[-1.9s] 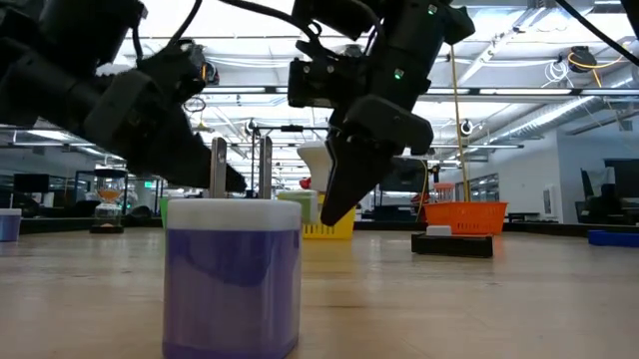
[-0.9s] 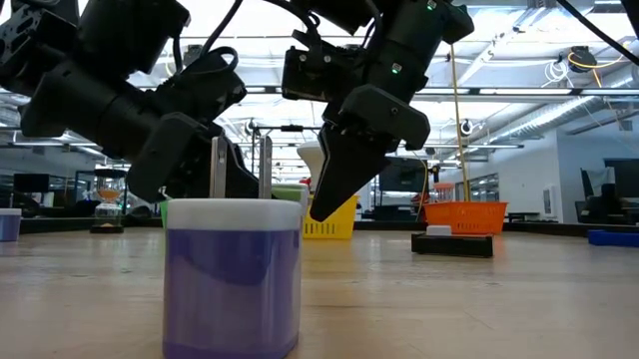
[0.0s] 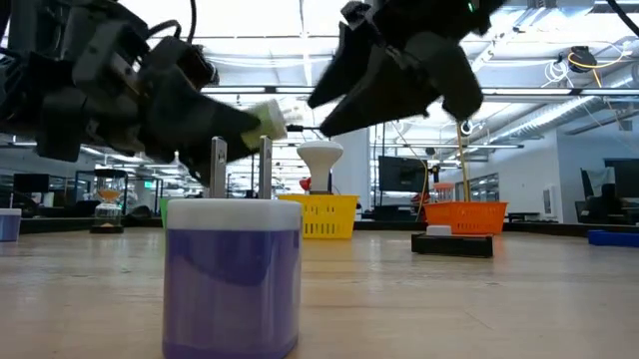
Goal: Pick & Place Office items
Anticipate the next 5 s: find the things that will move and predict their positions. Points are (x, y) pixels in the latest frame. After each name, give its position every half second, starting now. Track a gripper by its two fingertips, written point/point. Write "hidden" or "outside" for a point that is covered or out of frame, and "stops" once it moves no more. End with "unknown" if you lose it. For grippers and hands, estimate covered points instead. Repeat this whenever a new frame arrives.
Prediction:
green and white plug charger: (264, 124) (270, 105) (276, 106) (287, 125) (316, 173) (361, 217) (380, 228) (380, 229) (380, 229) (378, 219) (376, 208)
robot's left gripper: (266, 138)/(255, 122) (275, 115)/(263, 95) (279, 119)/(267, 98) (282, 123)/(265, 93) (259, 148)/(248, 126) (240, 155)/(234, 143) (239, 154)/(234, 143) (238, 156)/(232, 146) stops
robot's right gripper: (316, 127)/(306, 100) (279, 118)/(273, 92) (271, 99)/(267, 85) (271, 103)/(268, 90) (311, 173)/(308, 164) (356, 212)/(357, 209) (368, 223)/(369, 219) (375, 191)/(378, 187) (368, 220)/(365, 213) (376, 230)/(375, 223) (381, 234)/(380, 230)

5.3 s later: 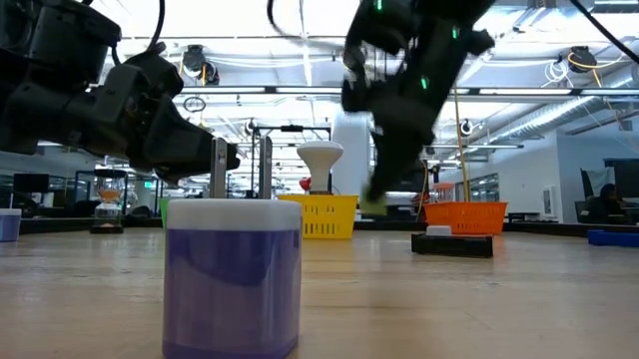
robot's left gripper: (238, 160)/(235, 150) (239, 159)/(235, 150) (239, 159)/(235, 150) (239, 159)/(235, 149) (239, 159)/(235, 150) (238, 161)/(235, 151) (237, 164)/(234, 155) (237, 165)/(234, 156) (237, 165)/(234, 156) (237, 165)/(234, 156) (231, 184)/(228, 177)
robot's right gripper: (367, 195)/(370, 195) (311, 159)/(318, 161) (304, 209)/(309, 207) (298, 223)/(302, 220) (296, 223)/(302, 218) (292, 220)/(300, 213) (293, 204)/(301, 197) (323, 180)/(325, 179) (331, 207)/(331, 207) (337, 208)/(337, 208) (369, 145)/(369, 145)

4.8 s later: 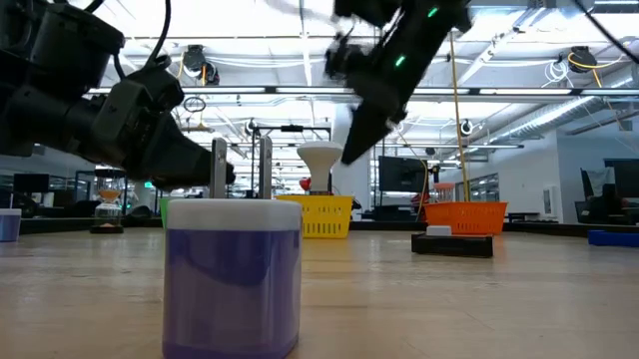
white eraser: (438, 230) (438, 230) (438, 230) (439, 230) (442, 230) (445, 230) (450, 225) (404, 178) (306, 196) hidden hidden
robot's left gripper: (234, 175)/(232, 167) (247, 177)/(245, 169) (260, 147)/(259, 147) (259, 148)/(259, 148) (257, 155)/(257, 155) (257, 155)/(256, 155) (256, 156)/(256, 156) (233, 145)/(233, 145) (214, 157)/(215, 157) (212, 162)/(213, 161) (212, 163)/(213, 162)
robot's right gripper: (346, 162)/(346, 162) (401, 132)/(401, 132) (445, 144)/(445, 145) (440, 210)/(458, 212) (413, 222)/(449, 224) (435, 237)/(467, 234) (447, 237)/(465, 234) (403, 169)/(416, 173) (300, 206)/(311, 204) (262, 227)/(271, 223) (266, 231)/(278, 224)

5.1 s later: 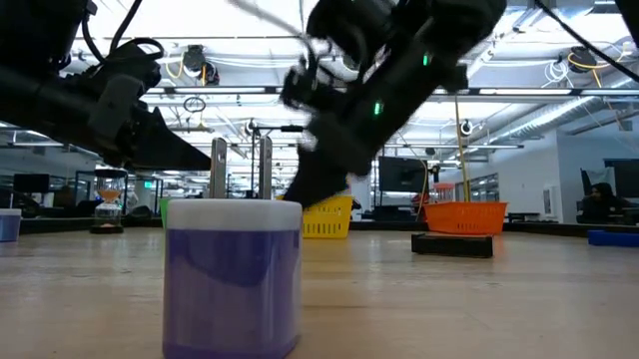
white eraser: hidden hidden hidden hidden hidden hidden hidden hidden hidden (215, 139) (194, 125)
robot's left gripper: (212, 163)/(213, 162) (237, 143)/(236, 141) (282, 122)/(282, 122) (284, 132)/(284, 132) (283, 143)/(283, 137) (303, 124)/(303, 107) (304, 183)/(299, 179) (288, 234)/(279, 243) (267, 246)/(259, 251) (233, 128)/(233, 128) (203, 130)/(213, 131)
robot's right gripper: (274, 213)/(284, 208) (349, 124)/(350, 124) (400, 91)/(400, 92) (407, 88)/(407, 88) (408, 92)/(408, 92) (408, 92)/(408, 92) (409, 98)/(409, 98) stops

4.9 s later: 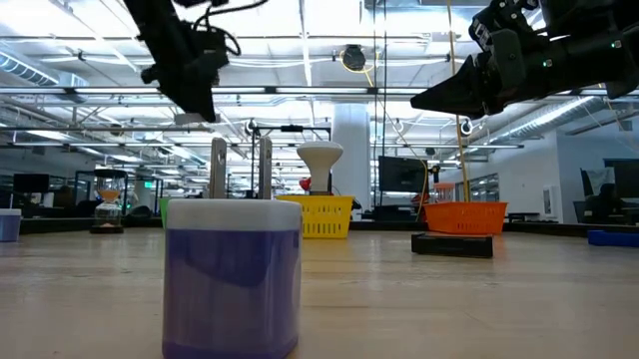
white eraser: (196, 118) (188, 154) (184, 176) hidden hidden hidden hidden hidden hidden hidden hidden
robot's left gripper: (204, 122)/(214, 123) (195, 162)/(209, 162) (190, 177)/(204, 175) (191, 195)/(206, 193) (185, 207)/(199, 208) (181, 209)/(201, 210) (194, 182)/(208, 182) (231, 154)/(231, 154) (234, 123)/(234, 123) (212, 101)/(211, 100) (147, 82)/(147, 82)

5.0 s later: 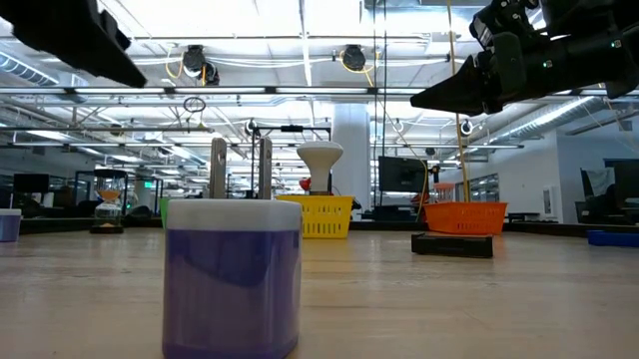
robot's left gripper: (147, 82)/(147, 82) (72, 97)/(71, 97) outside outside outside (4, 168)/(18, 178) (15, 192)/(23, 209) outside outside outside outside

